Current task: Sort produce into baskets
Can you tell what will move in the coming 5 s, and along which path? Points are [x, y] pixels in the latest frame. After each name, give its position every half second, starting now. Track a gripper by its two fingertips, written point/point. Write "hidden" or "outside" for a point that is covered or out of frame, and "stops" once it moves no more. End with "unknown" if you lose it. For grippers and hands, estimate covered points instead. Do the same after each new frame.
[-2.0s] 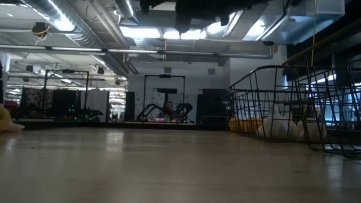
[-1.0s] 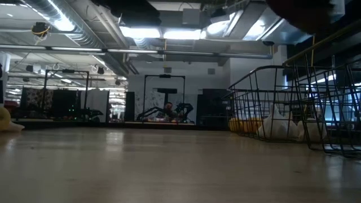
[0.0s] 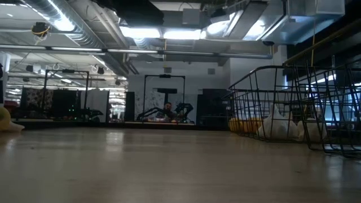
orange-yellow round fruit: [2, 119] [2, 119] [2, 119] [2, 119] [2, 119] [2, 119] [2, 119] [2, 119] [2, 119] [1, 119] [13, 112]
robot's left gripper: [164, 22]/[164, 17] [164, 22]/[164, 17] [164, 23]/[164, 17] [164, 23]/[164, 17] [156, 37]/[156, 30] [110, 73]/[106, 68] [79, 77]/[74, 73] [44, 89]/[31, 87] [13, 100]/outside [1, 113]/outside outside
robot's right gripper: outside outside outside outside/[357, 6] [261, 9]/[263, 13] [240, 33]/[243, 30] [237, 39]/[240, 37] stops

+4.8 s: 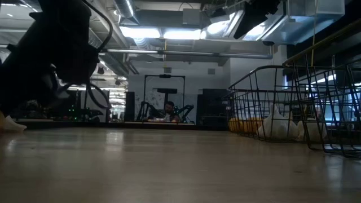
orange-yellow round fruit: [0, 120] [32, 101] [64, 81] [102, 51] [140, 16] [159, 10] [163, 12] [177, 14] [206, 24] [234, 47] [245, 68]
robot's left gripper: outside [6, 116]/outside [55, 89]/[46, 88] [114, 45]/[111, 36] [143, 13]/[140, 2] [162, 7]/outside [167, 8]/outside [156, 22]/[155, 8] [153, 38]/[153, 25] stops
robot's right gripper: [235, 38]/[238, 37] [235, 38]/[238, 37] [232, 35]/[235, 35] [216, 29]/[218, 34] [178, 20]/[184, 27] [162, 10]/[168, 19] [164, 12]/[168, 18] [172, 18]/[176, 22] [209, 25]/[214, 26] [235, 52]/[241, 51] [246, 69]/[254, 69]

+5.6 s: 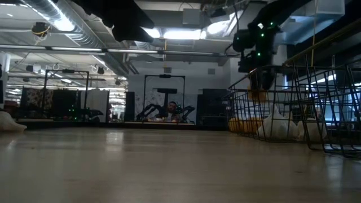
orange-yellow round fruit: [257, 93] [261, 106] [262, 114] [262, 114] [262, 120] stops
robot's left gripper: [154, 41]/[154, 28] [152, 45]/[152, 33] [153, 45]/[153, 32] [153, 45]/[153, 32] [157, 38]/[157, 24] [153, 31]/[150, 20] [93, 49]/[82, 39] [46, 62]/[23, 53] [9, 77]/outside outside outside
robot's right gripper: [256, 95]/[263, 95] [259, 106]/[267, 105] [261, 116]/[269, 114] [261, 117]/[272, 114] [255, 102]/[267, 100] [216, 63]/[223, 67] [214, 60]/[220, 63] [214, 60]/[220, 63] [216, 66]/[222, 68] stops

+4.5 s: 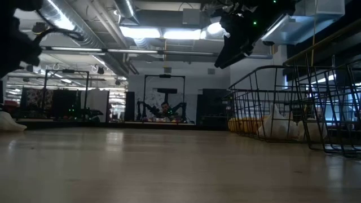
yellow bell pepper: hidden hidden hidden hidden [24, 64] [84, 28] [132, 5] [150, 1] hidden hidden [183, 3]
robot's left gripper: outside outside outside outside [34, 70]/[17, 69] [94, 37]/[88, 28] [140, 4]/outside [159, 3]/outside outside outside outside
robot's right gripper: [216, 66]/[222, 68] [216, 66]/[222, 68] [216, 65]/[221, 67] [215, 65]/[221, 67] [215, 65]/[220, 67] [208, 56]/[213, 61] [193, 22]/[193, 28] outside outside outside outside

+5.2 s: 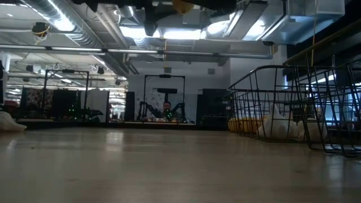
yellow bell pepper: [183, 3] [183, 1] [183, 2] [183, 1] [182, 2] [189, 2] [200, 2] [212, 2] [233, 44] [254, 86] [258, 106]
robot's left gripper: [186, 6]/outside [186, 5]/outside [187, 7]/outside [187, 7]/outside [186, 8]/outside [183, 13]/outside [155, 21]/outside [154, 28]/[155, 6] [154, 27]/[155, 5] [154, 27]/[155, 5] [154, 24]/[153, 2]
robot's right gripper: outside [181, 2]/outside [179, 7]/outside [178, 8]/outside [177, 6]/outside [178, 8]/outside [192, 28]/[199, 19] [224, 43]/[233, 32] [244, 75]/[255, 73] [249, 96]/[261, 97] [252, 116]/[264, 114]

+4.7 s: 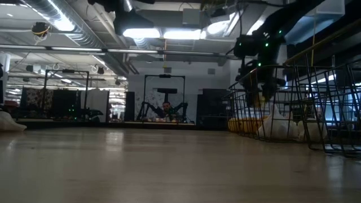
yellow bell pepper: [257, 100] [258, 111] [258, 116] stops
robot's left gripper: [154, 25]/[154, 3] [154, 24]/[153, 2] [154, 24]/[153, 2] [154, 24]/[153, 2] [152, 27]/[151, 6] [114, 67]/[115, 57] [76, 87]/[75, 87] [49, 102]/[46, 106] [37, 110]/[29, 116] [19, 125]/[9, 130] [17, 130]/[14, 131]
robot's right gripper: [250, 106]/[262, 105] [251, 117]/[263, 115] [252, 117]/[265, 114] [251, 113]/[265, 110] [236, 65]/[248, 68] [244, 49]/[246, 56] [244, 54]/[248, 59] stops

